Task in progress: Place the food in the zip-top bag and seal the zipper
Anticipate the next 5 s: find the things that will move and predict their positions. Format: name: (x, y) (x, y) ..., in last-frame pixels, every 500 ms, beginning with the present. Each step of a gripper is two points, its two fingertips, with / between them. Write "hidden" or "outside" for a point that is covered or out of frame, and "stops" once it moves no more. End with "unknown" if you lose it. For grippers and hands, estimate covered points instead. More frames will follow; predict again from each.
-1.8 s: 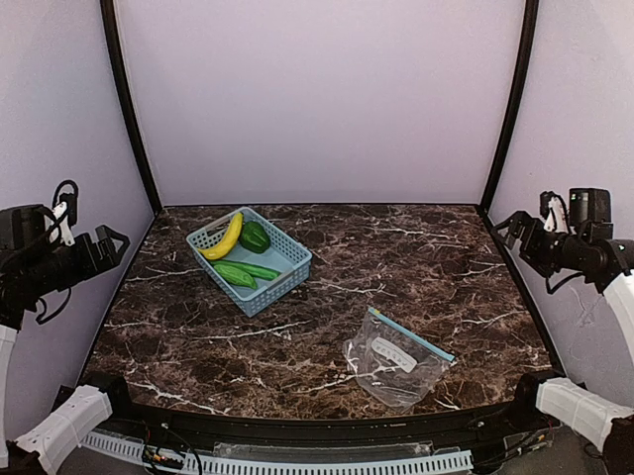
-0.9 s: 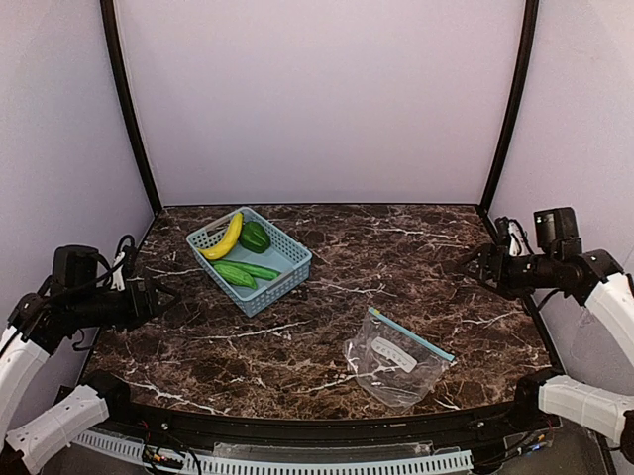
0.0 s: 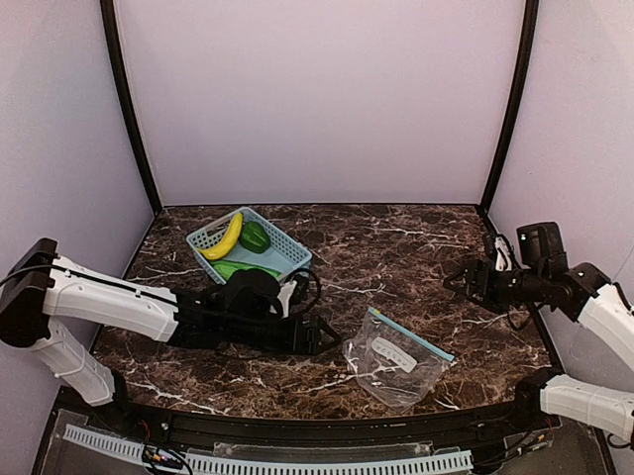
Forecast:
clear zip-top bag: (396, 358) (394, 357) (392, 355) (388, 348) (375, 310) (375, 310) (376, 319) (378, 313) (371, 331) (361, 348) (347, 337)
robot's left gripper: (310, 343)/(340, 342) (342, 361)/(372, 359) (341, 365)/(363, 363) (352, 350)/(352, 350) (336, 309)/(336, 309) (319, 302)/(319, 302) (320, 309)/(320, 309) (314, 305)/(316, 317) (292, 249)/(307, 275) (343, 275)/(351, 291) (348, 284)/(348, 284)
robot's right gripper: (445, 283)/(466, 295) (450, 282)/(468, 293) (450, 284)/(466, 294) (449, 286)/(465, 296) (430, 271)/(439, 283) (432, 263)/(428, 271) (403, 271)/(397, 277) (391, 275)/(391, 275) (386, 291)/(386, 291) (367, 313)/(366, 312) (366, 311)/(363, 307)

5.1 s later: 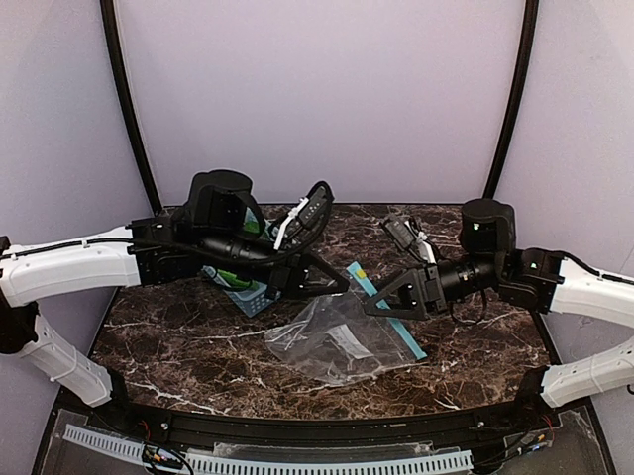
clear zip-top bag: (345, 335) (342, 337) (341, 337) (341, 337) (341, 337) (345, 345) (341, 343) (339, 341) (335, 339) (323, 326) (311, 316)
robot's left gripper: (347, 287)/(347, 287) (343, 299)/(343, 299) (344, 296)/(344, 296) (341, 291)/(341, 291) (341, 292)/(341, 292) (340, 294)/(340, 294) (334, 290)/(334, 290) (330, 285)/(330, 285) (318, 276)/(319, 276) (299, 270)/(299, 270) (284, 260)/(284, 260)
robot's right gripper: (366, 310)/(362, 304) (360, 285)/(359, 280) (355, 288)/(354, 285) (355, 287)/(354, 285) (354, 288)/(353, 285) (353, 285)/(353, 285) (353, 284)/(353, 283) (353, 285)/(353, 285) (354, 291)/(354, 291) (356, 301)/(356, 301) (358, 302)/(358, 301)

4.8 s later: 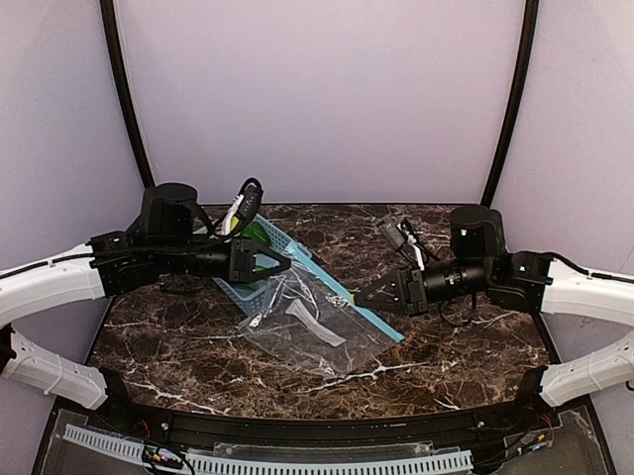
clear zip-top bag: (314, 317) (304, 316) (295, 317) (289, 320) (287, 344) (289, 364) (292, 365) (294, 367) (295, 370) (295, 370) (288, 362)
robot's left gripper: (288, 262)/(288, 262) (274, 260)/(274, 260) (265, 260)/(266, 260) (258, 258)/(258, 258) (273, 296)/(273, 296) (291, 325)/(291, 325) (295, 327)/(295, 327) (296, 327)/(296, 327) (296, 327)/(296, 327) (296, 327)/(296, 327) (291, 322)/(291, 323)
robot's right gripper: (356, 302)/(356, 301) (363, 305)/(364, 304) (368, 314)/(368, 313) (369, 319)/(370, 319) (370, 324)/(373, 318) (349, 333)/(357, 324) (335, 346)/(343, 336) (335, 349)/(342, 338) (332, 354)/(338, 343) (322, 363)/(324, 361) (334, 335)/(334, 335)

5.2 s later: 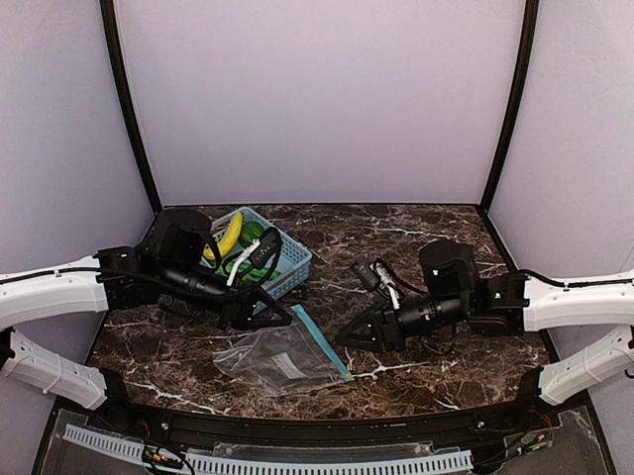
clear zip-top bag: (282, 357) (284, 361) (283, 362) (282, 362) (280, 362) (288, 376) (287, 378) (290, 374) (327, 337) (389, 290) (362, 307)
robot's left gripper: (290, 321)/(290, 321) (290, 324)/(290, 324) (291, 325)/(291, 325) (291, 325)/(291, 325) (290, 330)/(290, 330) (288, 329)/(288, 329) (288, 333)/(288, 333) (289, 330)/(289, 330) (273, 280)/(289, 298) (263, 262)/(283, 271) (307, 290)/(324, 294)
robot's right gripper: (336, 342)/(340, 336) (331, 343)/(340, 333) (328, 351)/(338, 341) (325, 351)/(335, 341) (318, 345)/(325, 337) (316, 356)/(320, 348) (314, 362)/(318, 354) (317, 355)/(317, 354) (352, 323)/(353, 322) (408, 277)/(409, 277) (361, 300)/(362, 300)

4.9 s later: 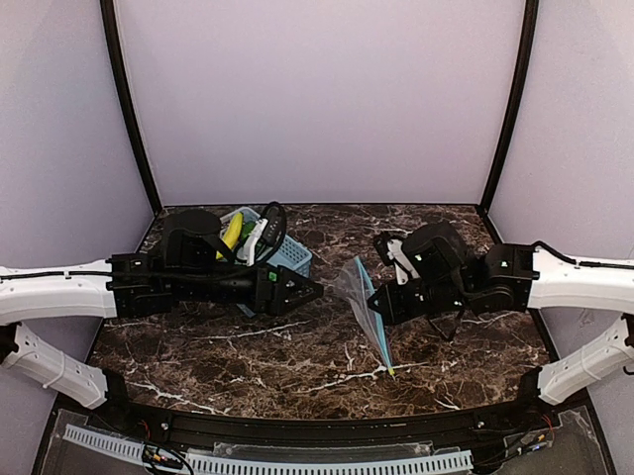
clear zip-top bag: (365, 307) (343, 309) (340, 317) (343, 322) (342, 324) (340, 323) (341, 319) (343, 319) (345, 315) (341, 312) (342, 322)
robot's left gripper: (303, 284)/(321, 290) (312, 306)/(330, 307) (317, 308)/(334, 308) (317, 300)/(332, 300) (311, 307)/(321, 307) (309, 310)/(309, 310) (318, 306)/(318, 306) (322, 303)/(322, 303) (317, 302)/(317, 302) (301, 314)/(302, 314) (308, 319)/(309, 319)
robot's right gripper: (370, 303)/(370, 302) (341, 302)/(342, 302) (332, 311)/(333, 310) (328, 313)/(329, 313) (327, 310)/(327, 310) (335, 303)/(336, 303) (340, 310)/(357, 306) (331, 318)/(363, 310) (351, 325)/(391, 317) (368, 313)/(409, 310) (343, 320)/(382, 311)

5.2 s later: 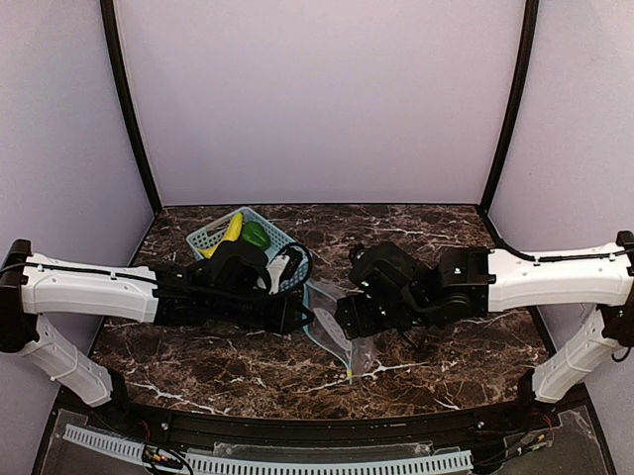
clear zip-top bag: (342, 326) (343, 327) (341, 323) (348, 316) (356, 309) (354, 309) (353, 309) (350, 309) (348, 308) (348, 305) (349, 301)
long green cucumber: hidden hidden hidden hidden (248, 269) (248, 269) (248, 269) (248, 269) (249, 269) (253, 266) (261, 267)
robot's left gripper: (312, 318)/(313, 319) (313, 317)/(313, 317) (309, 317)/(309, 317) (295, 319)/(304, 321) (260, 269)/(291, 273) (241, 252)/(268, 262) (249, 245)/(262, 258) (252, 256)/(260, 269) (251, 263)/(259, 275) (258, 260)/(263, 268) (266, 255)/(267, 257)
robot's right gripper: (337, 317)/(374, 306) (336, 322)/(358, 313) (353, 319)/(354, 319) (363, 317)/(364, 317) (366, 312)/(367, 312) (367, 310)/(368, 310) (366, 310)/(367, 310) (362, 312)/(363, 312) (357, 309)/(358, 309) (358, 309)/(359, 308) (359, 303)/(359, 303)

